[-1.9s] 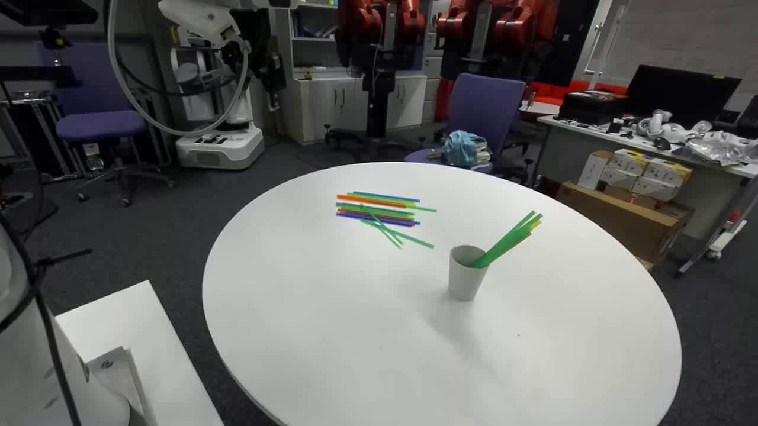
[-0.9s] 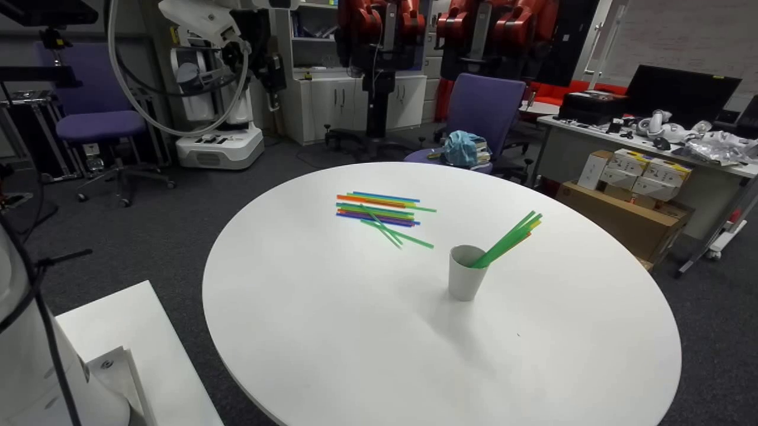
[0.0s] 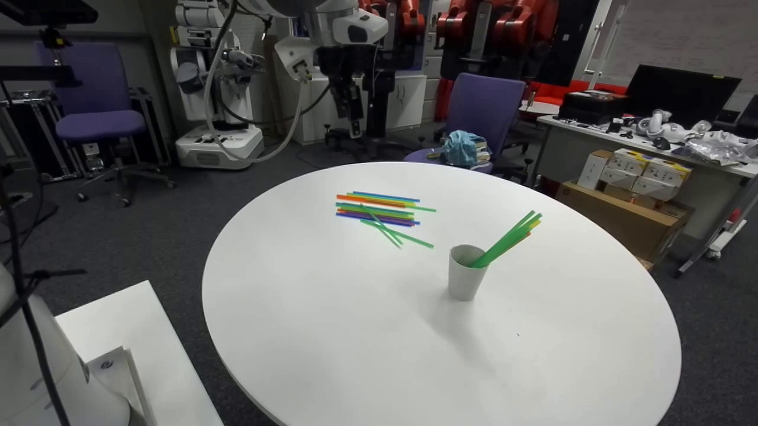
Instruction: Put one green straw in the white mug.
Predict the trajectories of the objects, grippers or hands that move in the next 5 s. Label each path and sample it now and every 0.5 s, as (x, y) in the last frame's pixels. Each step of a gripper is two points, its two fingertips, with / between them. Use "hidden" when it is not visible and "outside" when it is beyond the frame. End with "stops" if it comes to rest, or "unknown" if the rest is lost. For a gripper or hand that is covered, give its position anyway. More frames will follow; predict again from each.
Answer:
gripper: (357, 136)/(344, 119) (383, 133)/(381, 116) (383, 134)/(382, 117) (373, 164)/(386, 147) (380, 188)/(393, 169) (386, 200)/(399, 182) (383, 205)/(396, 189) (384, 215)/(400, 200) (380, 233)/(398, 219) (382, 237)/(398, 226) (388, 234)/(393, 231)

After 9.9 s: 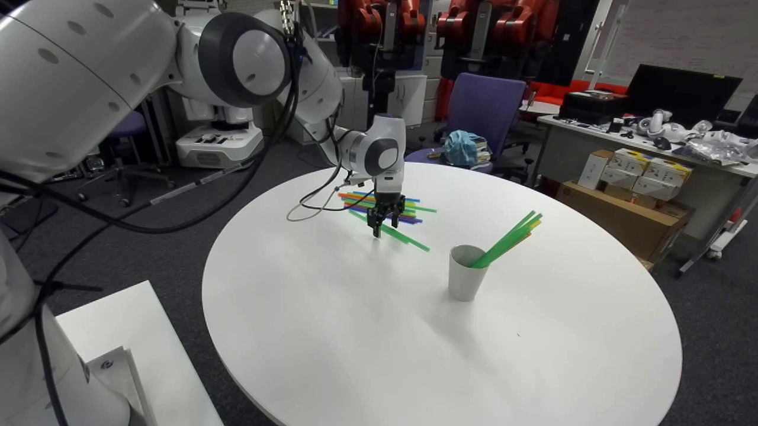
green straw: (378, 227) (375, 228) (373, 229) (372, 229) (372, 230) (372, 230) (372, 230) (372, 230) (372, 232) (384, 228) (404, 219)
gripper: (378, 236)/(395, 227) (383, 235)/(390, 231) (385, 234)/(388, 232) (385, 239)/(399, 230) (388, 239)/(407, 229) (379, 238)/(399, 227) (373, 249)/(393, 239) (374, 252)/(394, 241) (380, 253)/(392, 247) (386, 250)/(387, 250) (404, 246)/(404, 246)

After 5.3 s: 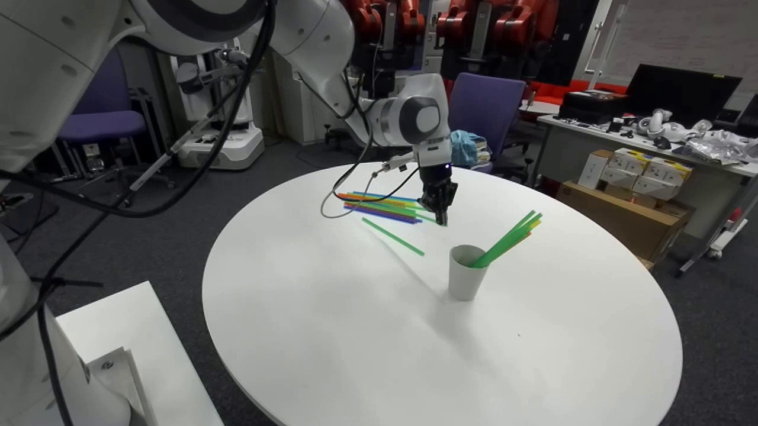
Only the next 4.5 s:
green straw: (415, 214) (445, 208) (476, 201) (500, 196) (507, 196) (509, 196) (510, 194) (492, 208) (489, 239) (489, 239)
green straw: (495, 248) (495, 248) (495, 248) (495, 248) (480, 243) (458, 236) stops
gripper: (442, 226)/(442, 225) (505, 178)/(505, 178) (522, 157)/(523, 157) (524, 153)/(524, 153) (523, 136)/(523, 136) (522, 141)/(523, 141) (528, 139)/(528, 139) (517, 158)/(518, 158) (508, 172)/(513, 171) (480, 182)/(492, 176)

